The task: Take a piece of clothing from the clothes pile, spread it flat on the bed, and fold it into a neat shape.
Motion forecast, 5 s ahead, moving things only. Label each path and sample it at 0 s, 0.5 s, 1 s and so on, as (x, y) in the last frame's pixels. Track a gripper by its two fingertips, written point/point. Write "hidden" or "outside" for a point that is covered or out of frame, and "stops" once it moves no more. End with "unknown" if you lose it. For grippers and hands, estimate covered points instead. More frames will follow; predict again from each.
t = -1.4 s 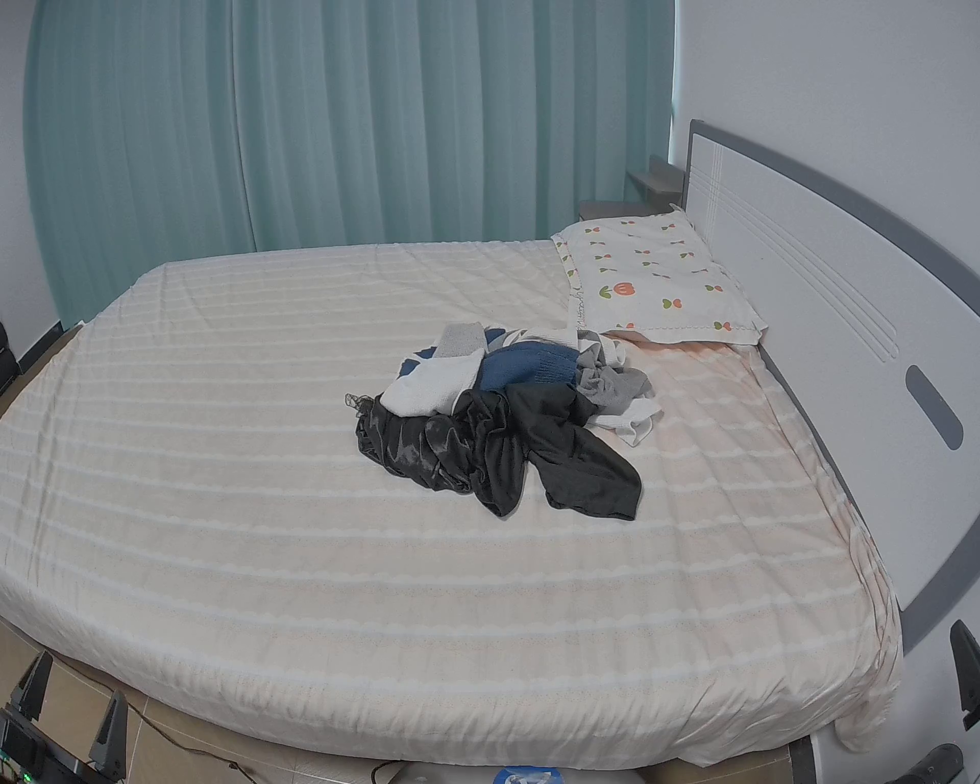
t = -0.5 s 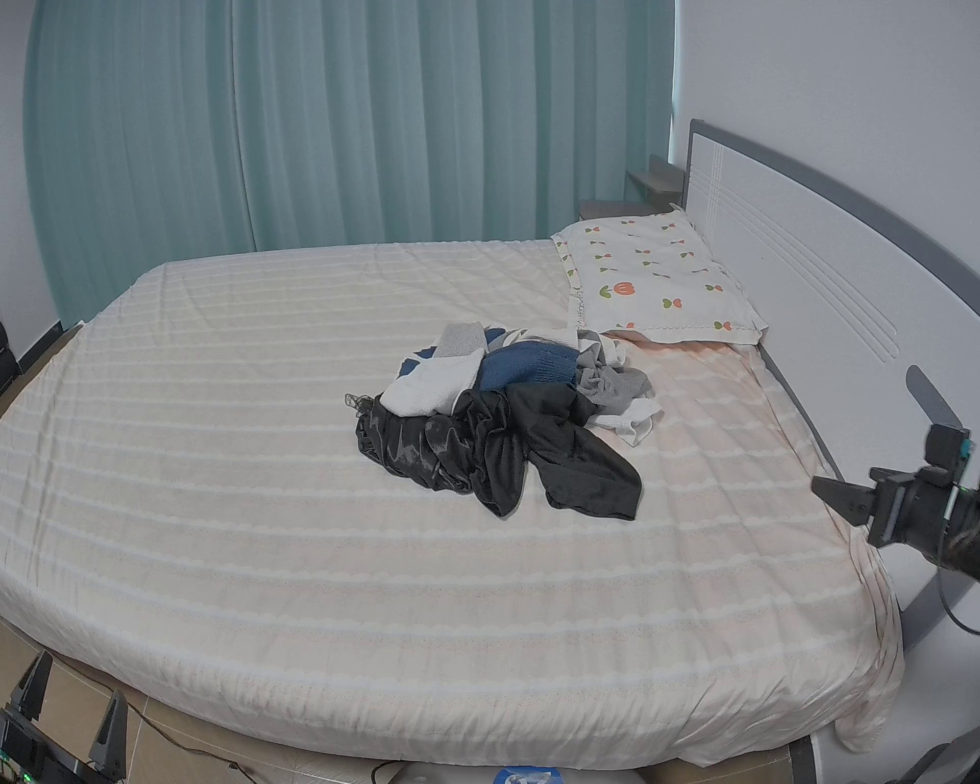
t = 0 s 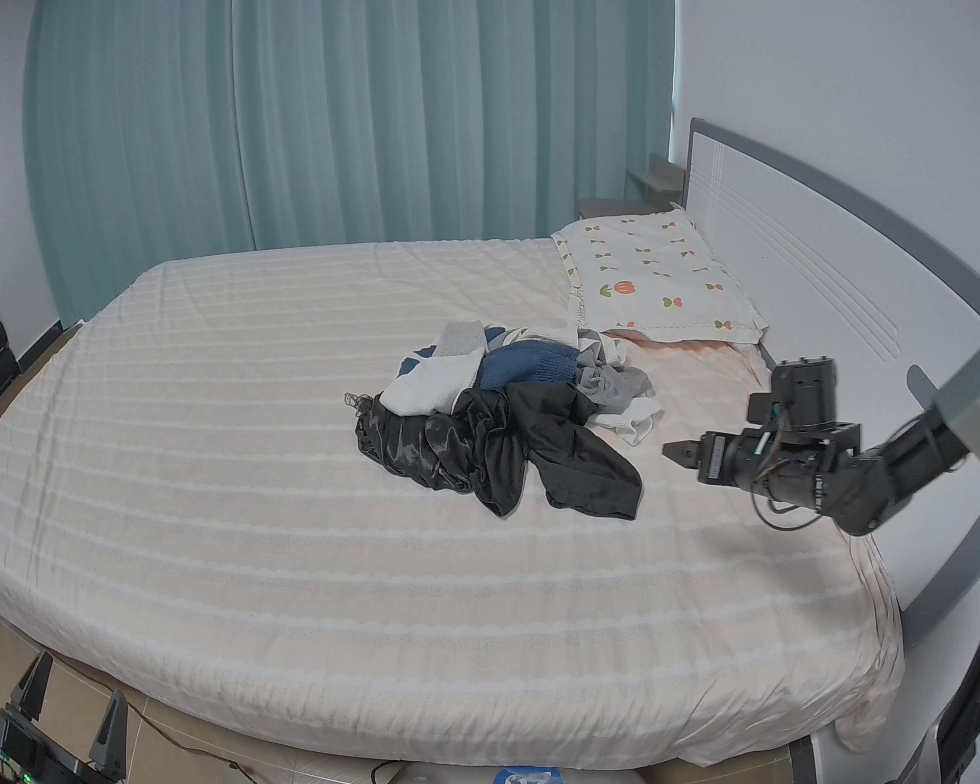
black T-shirt: (547, 444) (547, 444) (547, 444) (547, 446) (551, 457) (573, 490) (590, 511) (570, 492) (562, 488) (557, 492) (563, 499)
robot's left gripper: (49, 654)/(119, 692) (49, 654)/(119, 693) (49, 655)/(119, 693) (49, 654)/(119, 693) (49, 654)/(119, 693) (48, 653)/(119, 693) (7, 570)/(70, 621) (141, 526)/(211, 566) (366, 556)/(447, 544) (460, 532)/(520, 473) (433, 528)/(506, 501)
robot's right gripper: (669, 442)/(732, 451) (595, 463)/(650, 481) (590, 466)/(642, 485) (604, 477)/(607, 478) (621, 506)/(624, 508) (666, 562)/(668, 564) (683, 593)/(685, 595) (653, 511)/(655, 513) (593, 401)/(596, 403) (593, 375)/(596, 377) (601, 371)/(603, 372)

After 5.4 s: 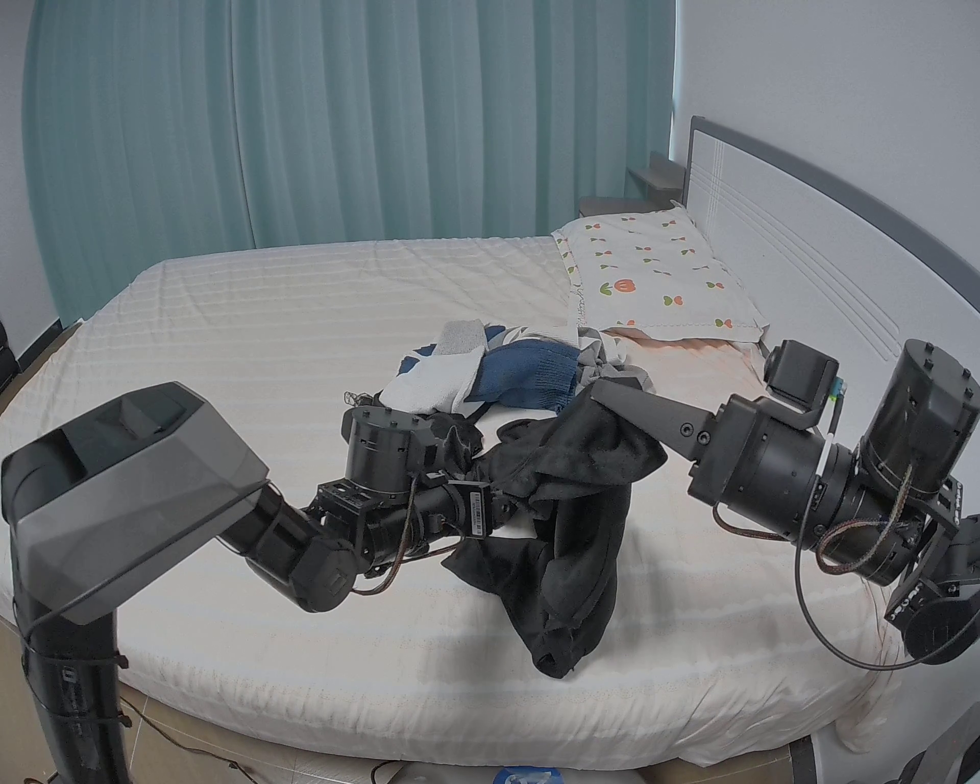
black T-shirt: (567, 518) (591, 490) (603, 484) (575, 481) (548, 505) (537, 530) (529, 541) (528, 536) (529, 535) (537, 526) (549, 523)
robot's left gripper: (447, 487)/(521, 492) (469, 498)/(538, 502) (488, 522)/(493, 521) (455, 454)/(460, 452) (383, 426)/(387, 421) (390, 486)/(394, 481) (395, 503)/(399, 498) (393, 501)/(396, 496) (377, 479)/(379, 473) (367, 461)/(370, 455) (358, 449)/(360, 443)
robot's right gripper: (605, 377)/(607, 378) (670, 303)/(671, 305) (691, 275)/(692, 278) (649, 301)/(652, 303) (657, 318)/(659, 320) (647, 419)/(648, 421) (649, 430)/(651, 432) (642, 439)/(644, 441) (648, 435)/(650, 437) (659, 418)/(661, 420) (658, 405)/(660, 407)

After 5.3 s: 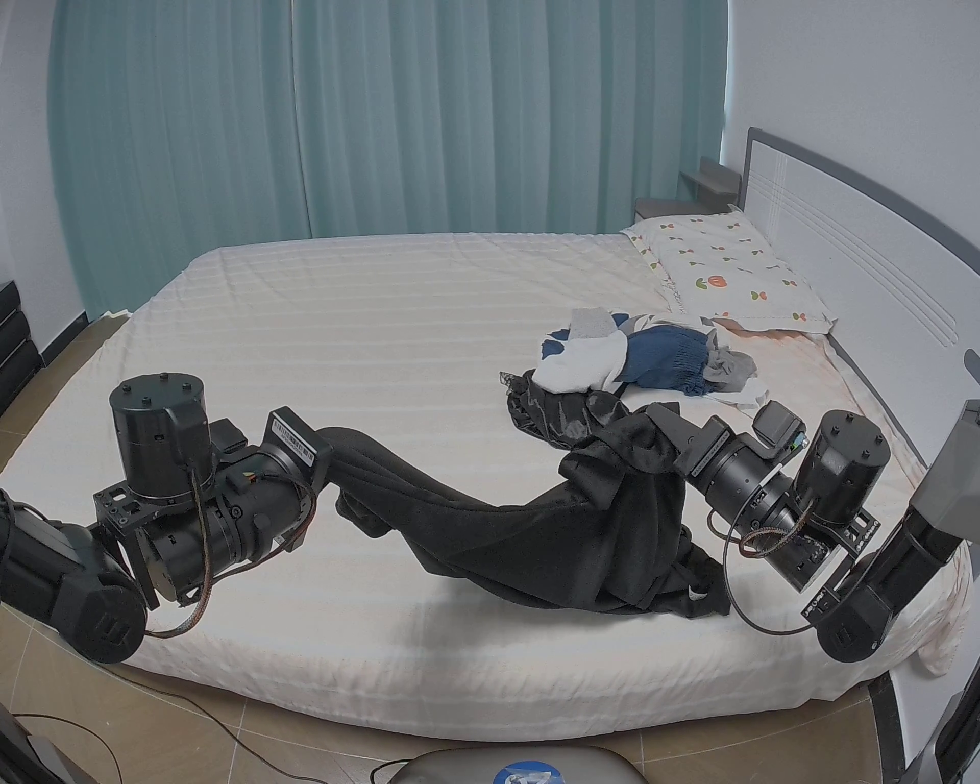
black T-shirt: (556, 522) (560, 522) (560, 522) (562, 524) (563, 528) (565, 517) (563, 467) (553, 376) (563, 423) (548, 485) (545, 516)
robot's left gripper: (356, 447)/(358, 441) (353, 444)/(355, 439) (353, 447)/(355, 441) (355, 452)/(357, 447) (368, 475)/(371, 470) (379, 482)/(382, 477) (324, 426)/(327, 420) (256, 270)/(258, 262) (318, 340)/(321, 333) (366, 383)/(369, 379) (380, 397)/(383, 394)
robot's right gripper: (657, 402)/(659, 405) (650, 399)/(653, 402) (652, 394)/(654, 397) (649, 397)/(651, 399) (643, 411)/(646, 414) (655, 411)/(658, 412) (758, 297)/(759, 300) (854, 59)/(855, 64) (729, 142)/(731, 145) (681, 223)/(684, 226) (677, 277)/(680, 279)

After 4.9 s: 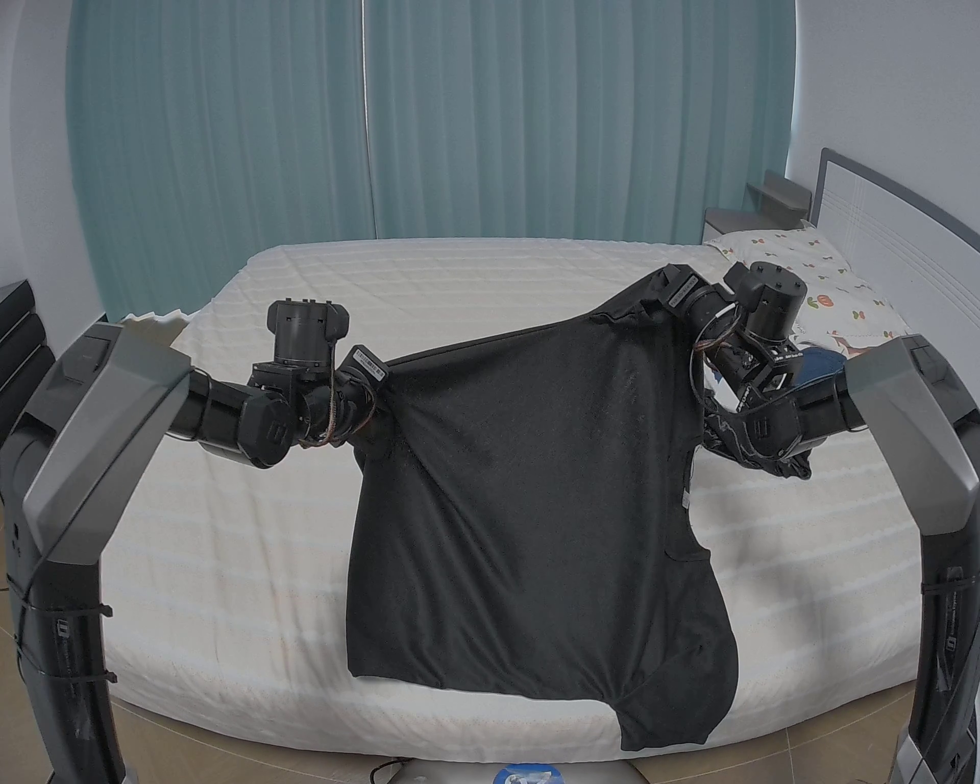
black T-shirt: (545, 510) (544, 541) (544, 562) (544, 564) (542, 565) (542, 565) (542, 561) (542, 557) (541, 553) stops
robot's left gripper: (378, 390)/(381, 386) (378, 428)/(398, 403) (352, 460)/(390, 413) (342, 476)/(384, 431) (316, 444)/(357, 395) (314, 475)/(351, 422) (323, 553)/(361, 497) (339, 597)/(380, 542) (350, 603)/(400, 556) (358, 609)/(409, 575) (350, 630)/(354, 628)
robot's right gripper: (677, 265)/(679, 267) (656, 305)/(677, 320) (647, 380)/(691, 406) (662, 414)/(707, 439) (672, 441)/(717, 466) (676, 461)/(718, 489) (679, 481)/(714, 515) (686, 504)/(718, 539) (686, 505)/(718, 540) (686, 505)/(718, 540) (688, 523)/(725, 552)

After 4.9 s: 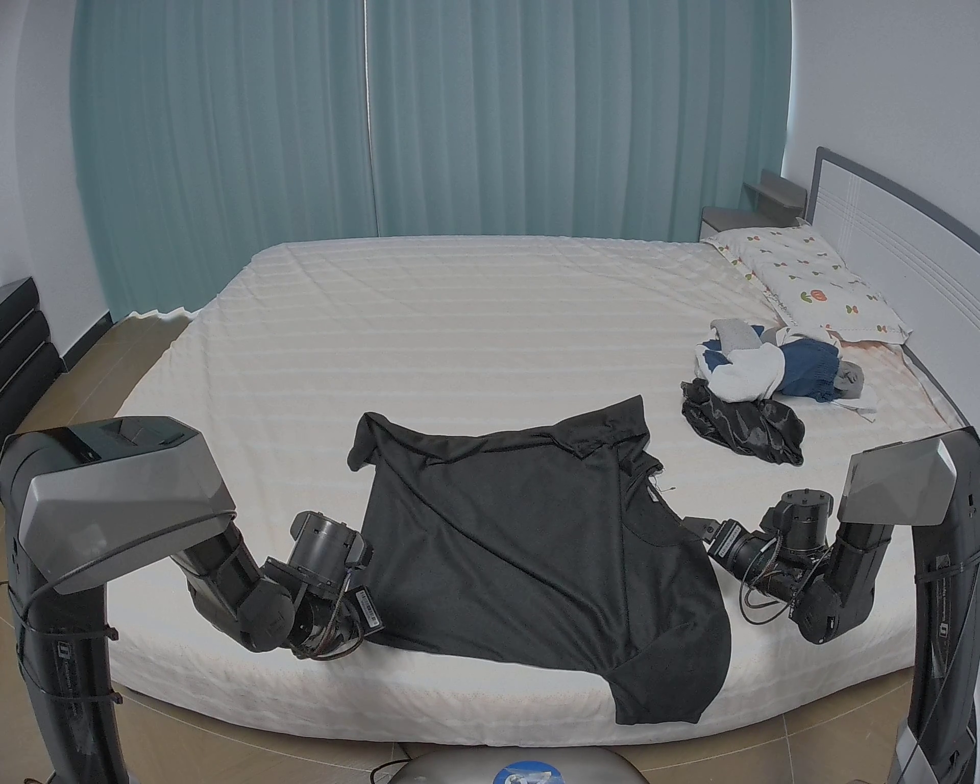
black T-shirt: (539, 547) (531, 556) (528, 557) (528, 565) (528, 577) (528, 579) (528, 601) (528, 619) stops
robot's left gripper: (355, 624)/(359, 622) (323, 651)/(328, 649) (318, 649)/(323, 647) (313, 659)/(318, 658) (303, 673)/(314, 672) (269, 643)/(342, 626) (292, 603)/(356, 566) (303, 564)/(353, 515) (313, 512)/(355, 463) (317, 506)/(352, 465) (327, 470)/(330, 467)
robot's right gripper: (687, 516)/(723, 548) (682, 557)/(723, 578) (694, 590)/(704, 593) (724, 633)/(727, 633) (746, 646)/(753, 645) (724, 575)/(770, 590) (707, 525)/(744, 555) (701, 529)/(737, 560) (694, 523)/(726, 558) (691, 523)/(720, 562) (691, 524)/(720, 562)

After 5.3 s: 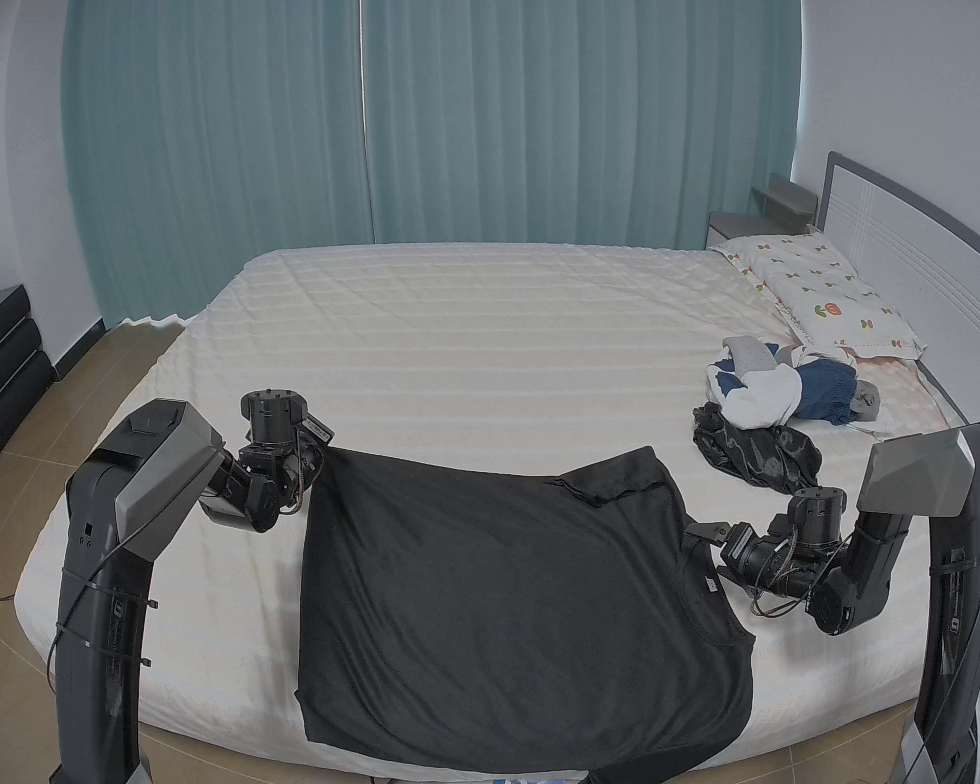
robot's left gripper: (312, 440)/(314, 437) (285, 467)/(319, 424) (291, 499)/(319, 450) (294, 505)/(321, 453) stops
robot's right gripper: (691, 524)/(719, 563) (691, 521)/(720, 559) (674, 483)/(706, 524) (612, 458)/(652, 498) (594, 450)/(634, 488) (593, 446)/(632, 483) (601, 373)/(630, 412) (605, 417)/(642, 451) (592, 442)/(632, 476) (572, 443)/(612, 476) (553, 398)/(593, 422)

